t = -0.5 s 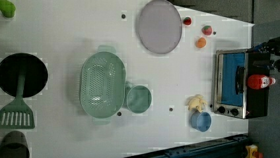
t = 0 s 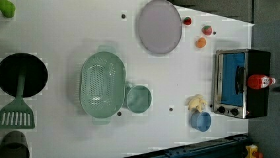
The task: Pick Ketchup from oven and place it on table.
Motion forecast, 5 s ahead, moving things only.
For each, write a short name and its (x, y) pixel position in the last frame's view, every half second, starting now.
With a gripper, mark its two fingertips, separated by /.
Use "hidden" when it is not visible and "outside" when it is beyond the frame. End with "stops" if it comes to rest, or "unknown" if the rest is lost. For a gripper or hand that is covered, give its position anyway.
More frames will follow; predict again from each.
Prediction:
red ketchup bottle: (260, 82) (260, 82) (260, 82) (260, 82) (261, 88) (261, 84) (265, 81) (276, 81) hidden (227, 66) (208, 78)
black robot gripper: outside outside outside outside (264, 79)/(265, 100) (263, 75)/(263, 93) (265, 74)/(265, 90) outside outside (227, 58)/(232, 71) (209, 71)/(214, 83)

